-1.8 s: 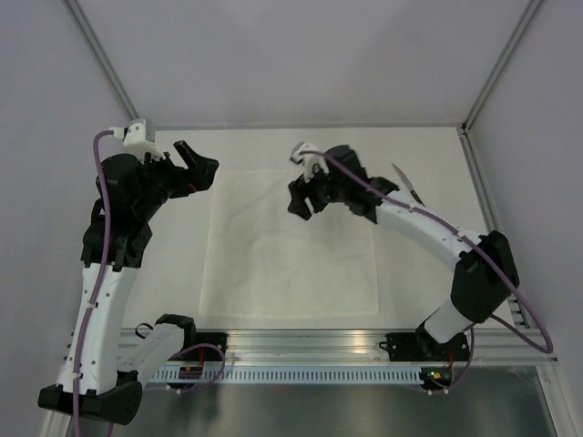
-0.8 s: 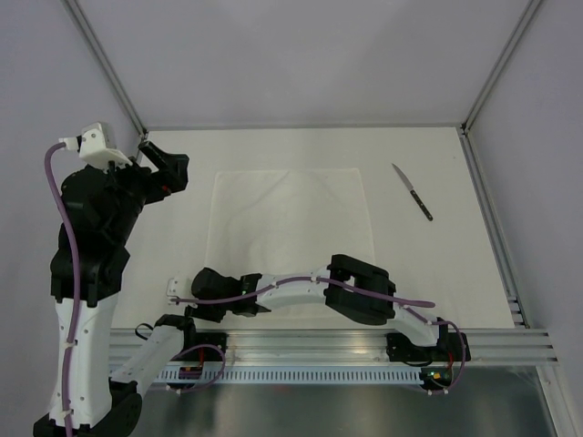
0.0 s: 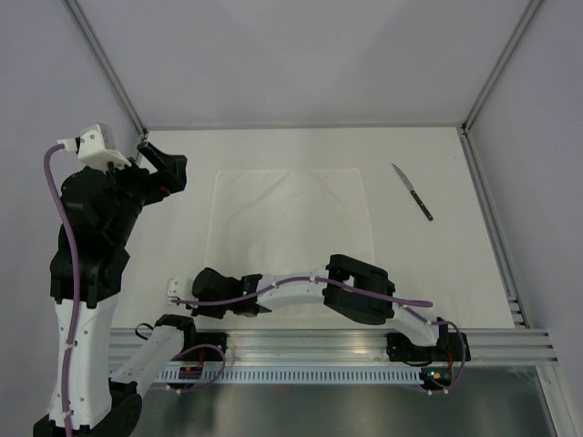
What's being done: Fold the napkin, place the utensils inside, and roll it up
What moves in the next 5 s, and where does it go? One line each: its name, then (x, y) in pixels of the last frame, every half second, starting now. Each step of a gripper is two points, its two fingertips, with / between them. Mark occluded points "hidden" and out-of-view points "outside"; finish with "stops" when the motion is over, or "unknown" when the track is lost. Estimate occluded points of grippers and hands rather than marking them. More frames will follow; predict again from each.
white cloth napkin: (289, 243) (292, 241) (298, 236) (309, 228) (314, 224) (317, 222) (319, 220) (321, 218) stops
robot's left gripper: (150, 167)/(183, 156) (150, 166)/(183, 155) (157, 163)/(189, 152) (169, 160)/(200, 150) (174, 159)/(205, 149) (175, 158)/(206, 149) (177, 158)/(208, 148) (178, 158)/(208, 148) (181, 159)/(211, 150) stops
robot's right gripper: (202, 305)/(202, 305) (213, 276)/(213, 276) (246, 222)/(246, 222) (300, 193)/(300, 193) (326, 187)/(326, 187) (340, 175)/(340, 175) (348, 171)/(348, 171) (352, 167)/(352, 167) (350, 155)/(350, 155) (350, 153)/(350, 153) (355, 159)/(355, 159)

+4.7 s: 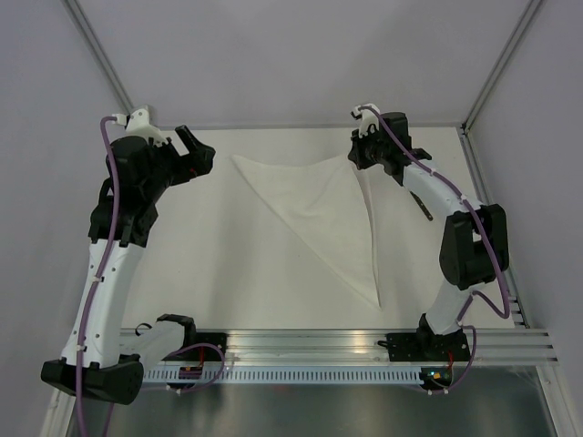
robot's left gripper: (182, 159)/(212, 149) (189, 166)/(217, 156) (215, 186)/(237, 172) (230, 179)/(249, 165) (238, 172)/(249, 164) (241, 170)/(243, 169) (240, 170)/(240, 170) stops
robot's right gripper: (351, 155)/(351, 155) (358, 166)/(358, 166) (358, 169)/(368, 165) (358, 171)/(370, 166) (359, 161)/(371, 157) (357, 168)/(365, 165) (361, 169)/(362, 168) (362, 168)/(362, 168) (363, 161)/(363, 161) (367, 162)/(378, 159) (361, 207)/(365, 203)

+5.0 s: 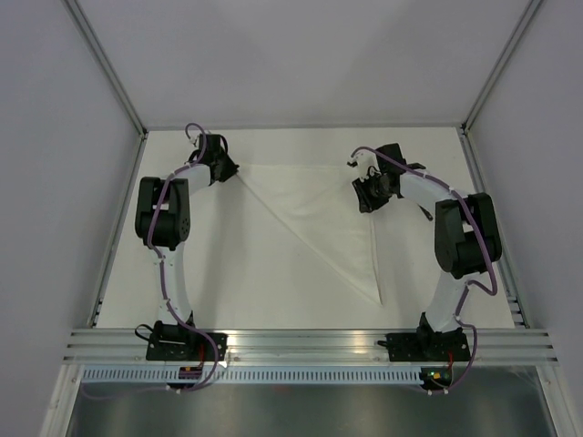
black-handled knife: (413, 192) (413, 192) (413, 192) (410, 194) (373, 181) (318, 192) (289, 210) (286, 214) (287, 217) stops
robot's left gripper: (237, 171)/(237, 171) (229, 173)/(229, 173) (227, 173)/(237, 164) (227, 152)/(239, 141) (229, 145)/(242, 135) (227, 139)/(241, 129) (224, 147)/(239, 137) (224, 152)/(239, 142) (224, 154)/(239, 143) (223, 155)/(240, 144) (231, 174)/(249, 166)
robot's right gripper: (362, 209)/(367, 206) (401, 196)/(410, 193) (412, 202)/(423, 198) (417, 200)/(417, 200) (398, 183)/(398, 183) (322, 199)/(322, 199) (293, 219)/(293, 219) (293, 219)/(293, 219) (295, 222)/(295, 222) (293, 226)/(296, 223) (296, 207)/(306, 201)

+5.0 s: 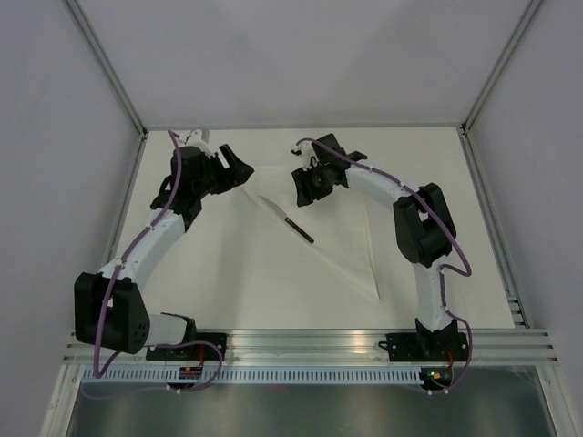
white cloth napkin: (316, 211) (316, 211) (316, 211) (316, 211) (316, 211) (316, 211) (315, 209) (309, 201) (306, 197) stops
robot's left gripper: (234, 176)/(253, 169) (313, 235)/(333, 255) (354, 278)/(363, 305) (373, 286)/(377, 308) (380, 294)/(381, 307) (383, 298)/(383, 298) (379, 271)/(379, 271) (320, 200)/(320, 200) (286, 189)/(286, 189) (274, 187)/(274, 187) (271, 189)/(271, 189)
robot's right gripper: (300, 203)/(310, 197) (379, 162)/(392, 163) (385, 167)/(397, 168) (390, 166)/(401, 167) (390, 166)/(401, 167) (390, 165)/(400, 167) (390, 166)/(400, 167) (390, 166)/(400, 167) (389, 166)/(399, 167) (385, 165)/(395, 166) (383, 166)/(392, 166)

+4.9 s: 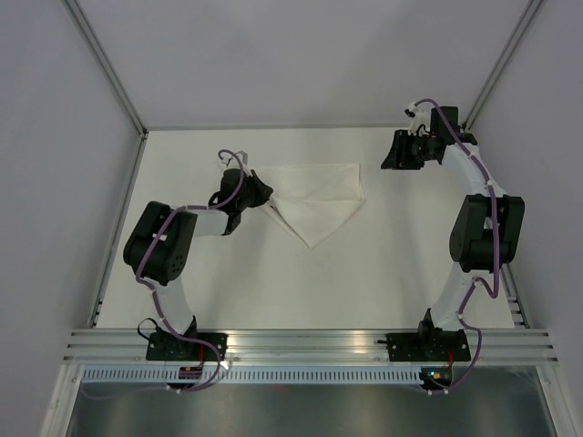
robot's left gripper: (272, 189)/(272, 189) (268, 189)/(268, 189) (264, 189)/(265, 189) (238, 182)/(247, 176) (218, 170)/(227, 162) (222, 171)/(228, 166) (227, 174)/(227, 174) (211, 172)/(211, 172) (276, 177)/(276, 177) (305, 214)/(305, 214) (307, 233)/(307, 233)
robot's right gripper: (383, 166)/(392, 166) (382, 168)/(391, 168) (379, 172)/(389, 172) (378, 171)/(388, 171) (379, 169)/(388, 168) (379, 166)/(388, 166) (376, 171)/(385, 170) (355, 201)/(363, 197) (356, 207)/(365, 203) (358, 211)/(366, 207) (357, 212)/(366, 208)

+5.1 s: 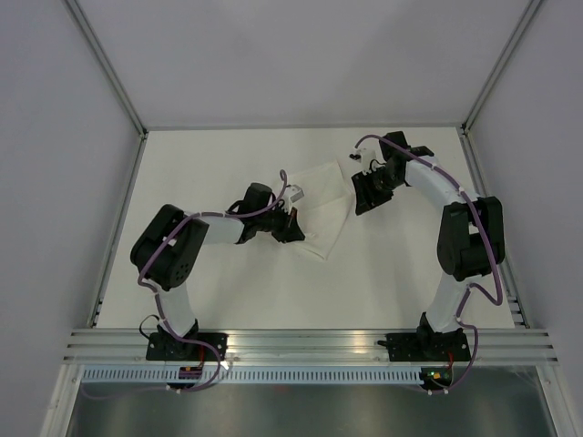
white cloth napkin: (311, 206) (313, 211) (315, 214) stops
robot's left gripper: (305, 237)/(305, 237) (317, 245)/(317, 245) (326, 248)/(326, 248) (331, 249)/(332, 250) (327, 242)/(332, 248) (284, 195)/(297, 198) (234, 184)/(246, 179) (235, 185)/(247, 181) (237, 186)/(249, 182) (239, 188)/(251, 185) (242, 193)/(254, 191)
robot's right gripper: (357, 212)/(366, 208) (353, 219)/(362, 215) (346, 213)/(354, 209) (344, 210)/(352, 206) (343, 209)/(353, 204) (357, 205)/(366, 196) (340, 246)/(343, 228) (319, 262)/(317, 242) (318, 261)/(316, 244) (318, 259)/(316, 247) (318, 253)/(318, 249)

